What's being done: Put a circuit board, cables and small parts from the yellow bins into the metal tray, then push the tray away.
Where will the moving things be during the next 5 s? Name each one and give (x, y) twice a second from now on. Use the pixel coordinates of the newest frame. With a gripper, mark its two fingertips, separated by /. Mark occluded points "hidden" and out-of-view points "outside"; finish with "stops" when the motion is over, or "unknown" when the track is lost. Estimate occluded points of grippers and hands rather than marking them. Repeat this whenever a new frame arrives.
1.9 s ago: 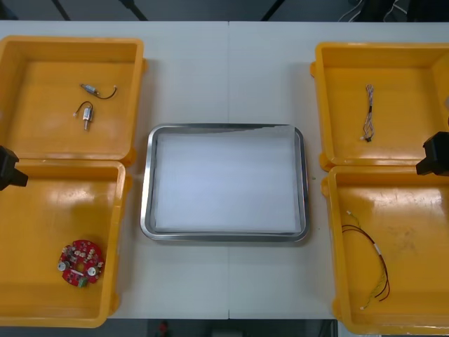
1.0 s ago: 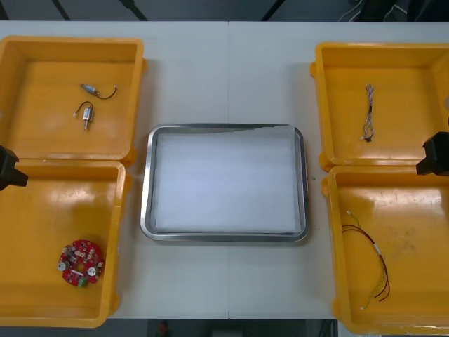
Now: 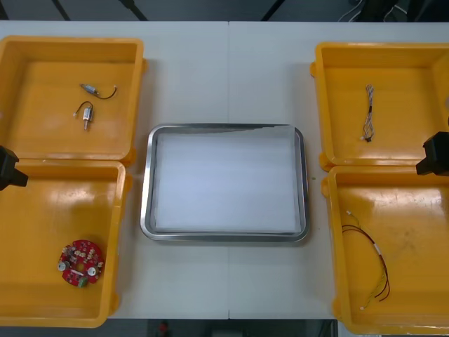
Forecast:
left gripper: (26, 184)/(18, 160) (26, 184)/(18, 160) (26, 184)/(18, 160) (26, 184)/(18, 160) (26, 184)/(18, 160) (22, 187)/(15, 164) (15, 221)/(17, 210) (23, 240)/(28, 232) (37, 253)/(42, 244) (47, 261)/(51, 252) (56, 268)/(60, 259)
right gripper: (417, 172)/(424, 146) (417, 172)/(424, 146) (417, 172)/(424, 146) (415, 177)/(422, 151) (400, 197)/(408, 174) (394, 222)/(402, 201) (401, 236)/(399, 224) (408, 248)/(404, 238) (391, 258)/(386, 249) (385, 260)/(380, 252) (382, 259)/(379, 252)

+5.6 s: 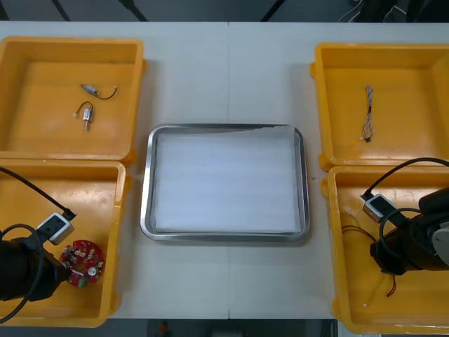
red circuit board: (81, 263) (81, 263) (81, 263) (81, 264) (77, 261) (50, 237) (12, 195) (20, 160) (79, 150) (123, 158) (159, 179)
red, black and yellow cable: (375, 256) (381, 248) (398, 232) (406, 207) (403, 191) (402, 186) (407, 183) stops
left gripper: (66, 277)/(69, 268) (70, 280)/(74, 271) (71, 279)/(74, 271) (70, 277)/(73, 270) (65, 273)/(68, 267) (36, 248)/(39, 242) (0, 213)/(0, 208) outside (91, 154)/(93, 149) (112, 167)/(115, 161) (148, 187)/(150, 182)
right gripper: (380, 258)/(377, 253) (386, 247)/(383, 242) (409, 227)/(406, 222) (420, 200)/(416, 194) (418, 184)/(415, 179) (418, 180)/(414, 175) (422, 178)/(419, 173) stops

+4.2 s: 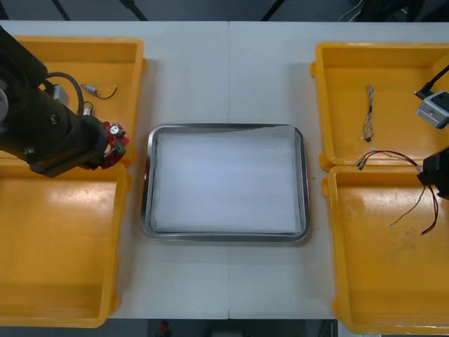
red circuit board: (102, 145) (138, 166) (173, 187) (182, 196) (182, 201) stops
red, black and yellow cable: (407, 183) (407, 183) (407, 183) (407, 183) (407, 183) (407, 183) (401, 183) (390, 183) (338, 192) (284, 196) (262, 202)
left gripper: (91, 154)/(93, 149) (127, 175)/(129, 170) (162, 195)/(164, 190) (171, 203)/(173, 198) (172, 208)/(174, 203) (171, 211)/(176, 199) (137, 179)/(148, 166) (93, 139)/(111, 127) (42, 117)/(69, 104) (11, 95)/(39, 81) (12, 71)/(37, 54)
right gripper: (422, 178)/(419, 173) (422, 178)/(419, 173) (422, 178)/(419, 173) (422, 178)/(419, 173) (422, 178)/(419, 173) (422, 178)/(419, 173) (416, 177)/(413, 172) (405, 176)/(402, 171) (348, 184)/(346, 179) (291, 188)/(291, 183) (264, 195)/(264, 190)

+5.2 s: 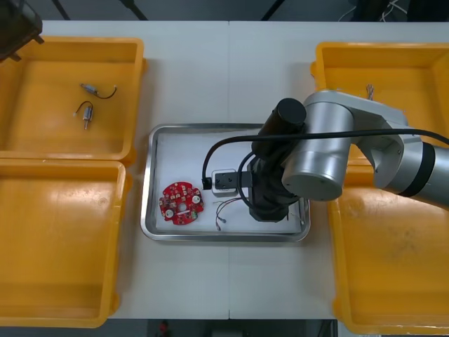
small silver motor with wire: (95, 91) (95, 91) (95, 91) (95, 91) (95, 89) (94, 84) (94, 79) (93, 69) (117, 69) (142, 112) (157, 130)
bundled grey cable: (369, 114) (369, 114) (369, 114) (369, 114) (369, 114) (369, 114) (369, 114) (369, 114) (369, 114) (369, 114) (377, 107)
left gripper: (18, 60)/(42, 42) (58, 71)/(77, 56) (76, 88)/(91, 75) (81, 92)/(92, 82) (83, 89)/(91, 82) (84, 83)/(91, 77) (85, 77)/(91, 72) (87, 71)/(95, 65) (112, 69)/(119, 64) (136, 111)/(143, 106) (150, 128)/(157, 124)
right gripper: (256, 201)/(256, 196) (252, 200)/(252, 194) (258, 200)/(258, 183) (294, 170)/(291, 150) (335, 142)/(326, 123) (374, 127)/(356, 113) (413, 111)/(386, 103) (417, 103)/(389, 98) (394, 113)/(370, 109) (375, 114)/(363, 113) (381, 107)/(372, 106)

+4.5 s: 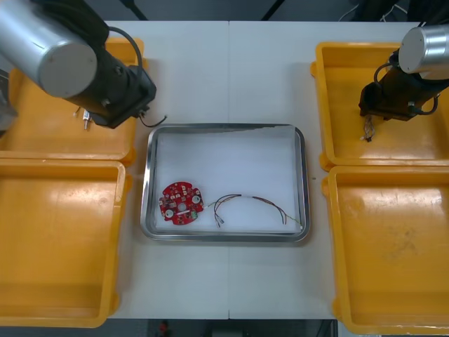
small silver motor with wire: (142, 112) (157, 130) (171, 149) (185, 167) stops
bundled grey cable: (369, 114) (377, 107) (385, 101) (394, 95) (383, 96) (373, 97) (335, 110) (282, 137) (257, 149) (252, 156) (252, 160)
left gripper: (136, 111)/(143, 106) (150, 128)/(157, 124) (164, 145)/(171, 141) (177, 162)/(184, 159) (144, 140)/(160, 133) (111, 117)/(135, 107) (83, 99)/(112, 90) (74, 97)/(97, 92) (74, 109)/(91, 107) (74, 112)/(88, 112) (68, 109)/(88, 107)
right gripper: (375, 114)/(363, 113) (381, 107)/(372, 106) (387, 100)/(380, 98) (393, 93)/(388, 91) (383, 97)/(379, 93) (374, 100)/(370, 95) (338, 114)/(334, 109) (289, 141)/(287, 136) (265, 152)/(265, 147) (258, 160)/(258, 155) (261, 166)/(261, 156)

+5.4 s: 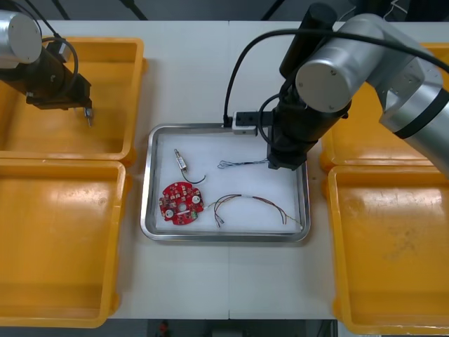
small silver motor with wire: (86, 111) (86, 111) (86, 111) (85, 112) (84, 112) (83, 113) (92, 101) (102, 89) (157, 105) (184, 144) (191, 153)
left gripper: (69, 109)/(90, 107) (74, 107)/(96, 103) (79, 115)/(99, 112) (79, 115)/(95, 114) (79, 116)/(91, 115) (79, 116)/(88, 116) (89, 105)/(99, 103) (99, 93)/(109, 90) (154, 110)/(163, 105) (182, 145)/(189, 142) (188, 154)/(196, 151)
right gripper: (272, 166)/(272, 147) (320, 139)/(321, 115) (380, 139)/(387, 117) (398, 152)/(407, 129) (416, 165)/(427, 141) (434, 178)/(447, 153) (434, 183)/(447, 157) (434, 187)/(447, 161) stops

